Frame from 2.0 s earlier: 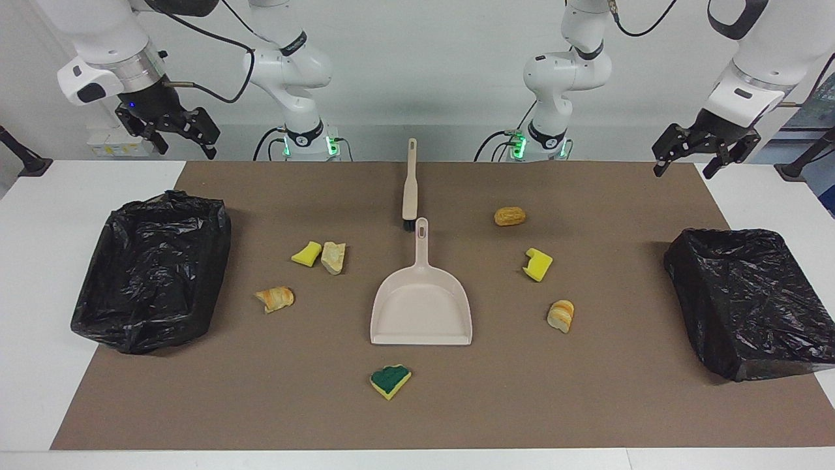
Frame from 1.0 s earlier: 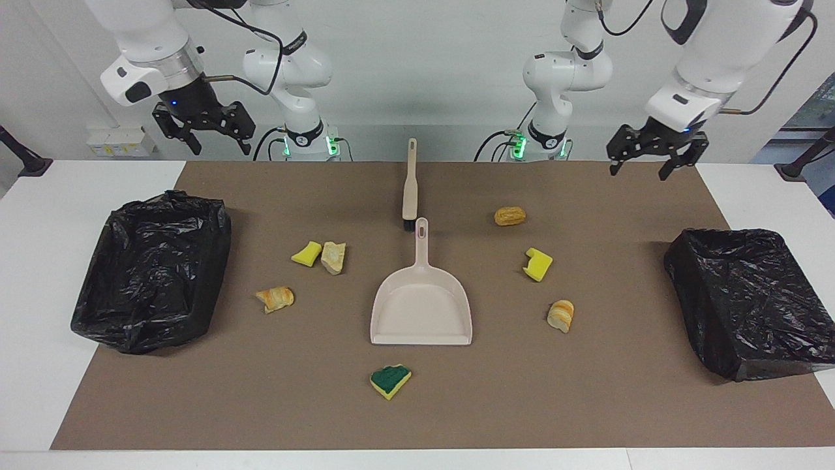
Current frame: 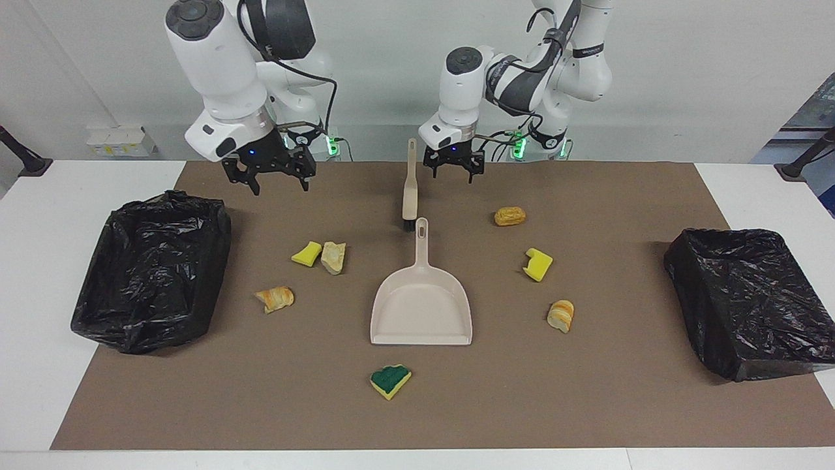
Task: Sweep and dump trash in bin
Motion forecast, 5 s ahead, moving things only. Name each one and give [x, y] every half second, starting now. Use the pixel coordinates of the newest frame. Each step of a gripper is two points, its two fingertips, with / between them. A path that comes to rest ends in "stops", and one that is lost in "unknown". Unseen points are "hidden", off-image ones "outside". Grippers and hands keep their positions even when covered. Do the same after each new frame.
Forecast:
beige dustpan: [421, 296] [421, 296] [421, 296] [421, 296] [421, 296] [417, 299] [398, 299] [373, 285] [371, 268] [378, 251] [385, 248]
beige hand brush with black bristles: [410, 187] [410, 187] hidden hidden hidden hidden [453, 195] [506, 216] [515, 209] [503, 189] [525, 202]
golden oval bread roll: [510, 215] [510, 215] [510, 215] [510, 215] [510, 215] [510, 215] [510, 215] [510, 215] [510, 215] [510, 215] [528, 228]
robot's left gripper: [427, 173]/[459, 178] [401, 154]/[431, 161] [396, 156]/[424, 162] [394, 163]/[421, 168] [400, 165]/[417, 168] [416, 168]/[425, 169] [463, 171]/[471, 172] [528, 194]/[537, 196] [529, 165]/[538, 168] [521, 155]/[528, 160] [551, 185]/[559, 190]
robot's right gripper: [273, 201]/[317, 197] [335, 239]/[376, 237] [387, 252]/[425, 251] [411, 253]/[446, 251] [410, 244]/[431, 243] [413, 242]/[426, 242] [363, 234]/[377, 231] [314, 233]/[325, 226] [305, 231]/[312, 221] [321, 230]/[325, 219] [333, 237]/[336, 226]

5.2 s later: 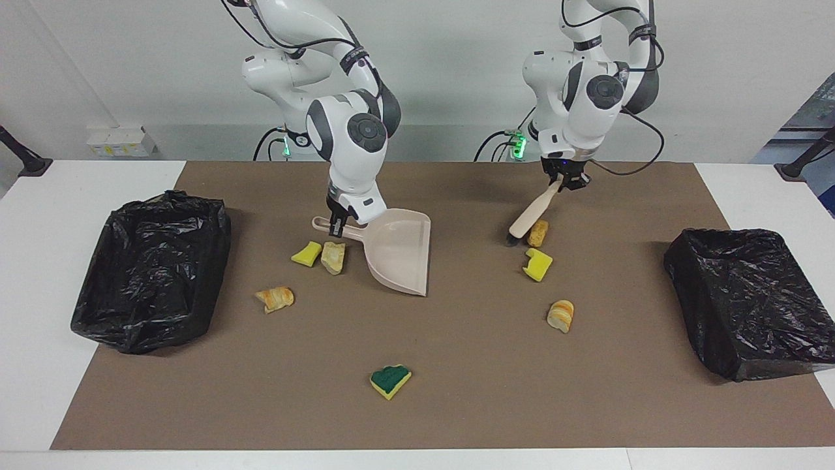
beige dustpan: [388, 249] [378, 248] [376, 248] [371, 247] [370, 247] [373, 247] [374, 247] stops
beige hand brush with black bristles: [536, 210] [573, 238] [608, 291] [583, 286] [534, 265] [566, 236] [570, 233] [561, 239] [517, 249] [482, 247] [449, 227]
notched yellow sponge piece: [538, 264] [538, 264] [538, 264] [538, 264] [512, 258] [510, 257] [510, 257] [509, 257] [486, 254] [461, 247] [429, 235]
croissant piece: [561, 315] [561, 315] [561, 315] [551, 306] [503, 288] [500, 287] [500, 287] [499, 287] [485, 285] [462, 278] [442, 269]
robot's left gripper: [560, 195]/[569, 200] [588, 210]/[598, 215] [616, 268]/[626, 272] [589, 248]/[598, 253] [542, 234]/[551, 239] [564, 196]/[575, 196] [552, 200]/[560, 196] [536, 230]/[544, 227] [516, 232]/[525, 233] [463, 213]/[472, 215] [421, 193]/[429, 195]
robot's right gripper: [333, 237]/[335, 226] [323, 241]/[324, 230] [322, 242]/[323, 231] [315, 241]/[317, 231] [316, 242]/[317, 231] [318, 243]/[319, 233] [318, 243]/[319, 233] [323, 242]/[324, 232] stops

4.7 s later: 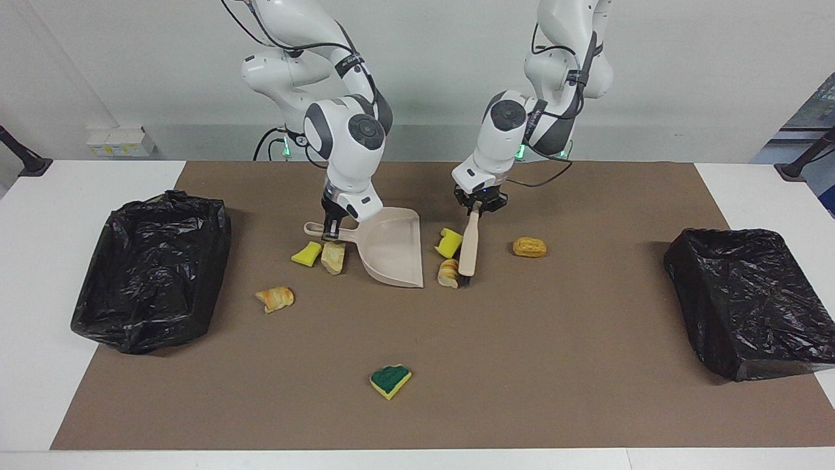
beige hand brush with black bristles: [470, 242] [432, 216] [484, 218] [544, 227] [537, 242] [487, 251] [450, 242] [412, 233] [427, 220] [437, 190] [438, 160]
golden oval bread roll: [528, 247] [528, 247] [528, 247] [528, 247] [515, 249] [469, 250] [433, 246] [394, 248] [396, 250] [397, 245] [396, 237]
notched yellow sponge piece: [449, 243] [413, 229] [419, 230] [419, 230] [419, 230] [419, 230] [413, 229] [388, 226] [388, 227] [386, 222] [383, 215]
croissant piece: [449, 273] [436, 266] [436, 266] [436, 266] [436, 266] [435, 266] [427, 267] [400, 271] [400, 272] [401, 267] [402, 259]
robot's left gripper: [440, 203]/[448, 206] [432, 185]/[441, 186] [504, 194]/[514, 193] [539, 204]/[548, 201] [514, 222]/[522, 220] [464, 226]/[472, 226] [418, 209]/[427, 210] [406, 199]/[415, 200] [433, 180]/[442, 180] [438, 156]/[447, 156] [428, 141]/[436, 141]
robot's right gripper: [326, 240]/[327, 230] [326, 240]/[327, 230] [326, 240]/[327, 230] [326, 240]/[327, 230] [326, 240]/[327, 230] [326, 240]/[327, 230] [326, 240]/[327, 230] [325, 240]/[327, 230] [324, 242]/[325, 232] [322, 240]/[323, 229] [309, 239]/[310, 229]

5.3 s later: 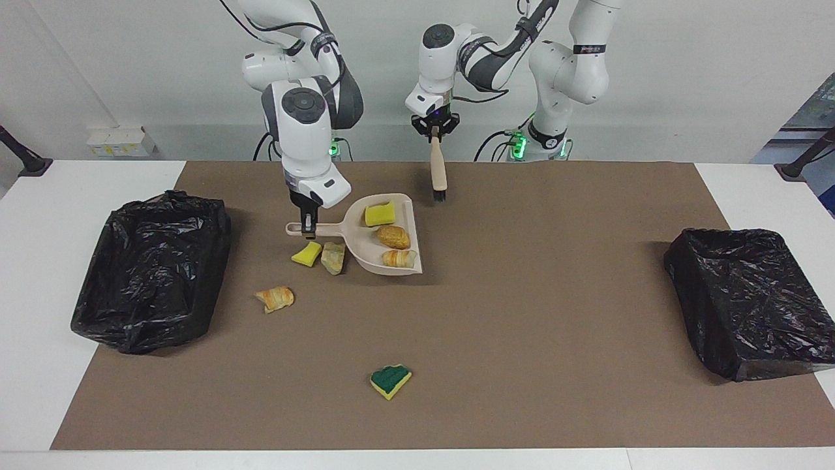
beige dustpan: [372, 234] [347, 231] [346, 231] [289, 247] [224, 255] [161, 242] [104, 227] [78, 226] [79, 227] [119, 239] [213, 284]
golden oval bread roll: [393, 236] [361, 235] [341, 236] [281, 250] [217, 255] [154, 242] [118, 232] [163, 252] [184, 255] stops
notched yellow sponge piece: [380, 214] [355, 210] [354, 211] [300, 225] [242, 233] [181, 223] [144, 214] [167, 229] [174, 239] stops
croissant piece: [399, 259] [363, 257] [349, 257] [285, 275] [218, 282] [153, 269] [109, 257] [140, 277] [178, 292] stops
robot's left gripper: [426, 144]/[434, 144] [427, 150]/[435, 150] [429, 156]/[456, 153] [477, 186]/[509, 182] [569, 205]/[605, 204] [603, 175]/[644, 175] [612, 173]/[656, 175] [614, 173]/[659, 177] [641, 148]/[690, 153] [633, 151]/[683, 157] [637, 157]/[686, 163]
robot's right gripper: [292, 243]/[293, 232] [281, 244]/[284, 233] [263, 246]/[266, 235] [215, 249]/[220, 237] [145, 245]/[153, 234] [74, 224]/[81, 212] outside/[3, 185] outside outside [64, 217]/[76, 206] [173, 234]/[187, 227]

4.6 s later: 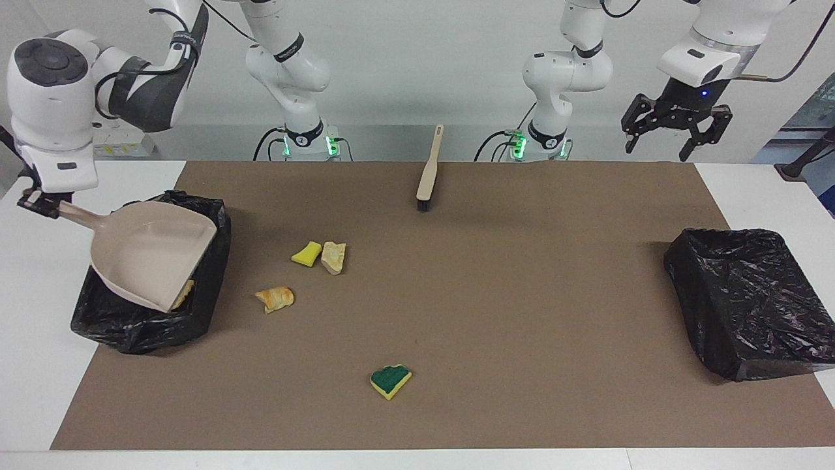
beige dustpan: [144, 251] [242, 298] [318, 312] [400, 305] [415, 302] [438, 299] [449, 297] stops
robot's right gripper: [99, 221]/[112, 211] [203, 240]/[217, 234] [301, 246]/[314, 244] [380, 244]/[393, 242] [421, 244]/[433, 243] [432, 241]/[444, 239] [420, 241]/[453, 236] [408, 212]/[444, 211] [418, 176]/[450, 182] [416, 149]/[445, 155] [420, 149]/[447, 154]

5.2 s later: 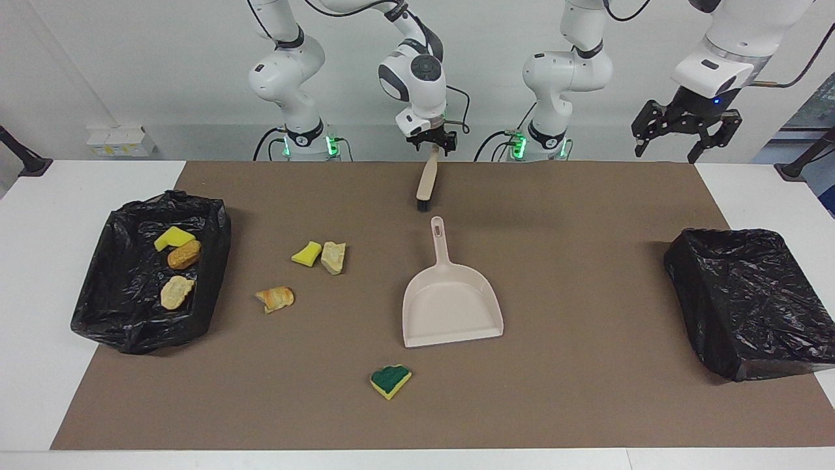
beige hand brush with black bristles: [429, 170] [429, 170] [408, 166] [369, 174] [274, 211] [253, 234] [254, 262] [276, 266] [294, 269] [302, 285] [352, 349]
croissant piece: [275, 299] [275, 299] [275, 299] [275, 299] [275, 299] [276, 299] [281, 298] [304, 287] [321, 280] [327, 281] hidden
robot's left gripper: [642, 154]/[691, 159] [642, 154]/[691, 159] [642, 154]/[691, 159] [642, 154]/[691, 159] [643, 153]/[692, 159] [674, 133]/[721, 135] [667, 133]/[714, 135] [614, 157]/[659, 160] [520, 196]/[559, 196] [464, 228]/[498, 225] [429, 235]/[460, 231]
robot's right gripper: [421, 150]/[446, 155] [433, 153]/[440, 155] [408, 142]/[417, 143] [346, 151]/[356, 152] [259, 180]/[270, 181] [231, 226]/[242, 226] [246, 235]/[257, 234] [277, 237]/[287, 234] [271, 256]/[281, 252] [284, 290]/[294, 285] [336, 325]/[347, 321]

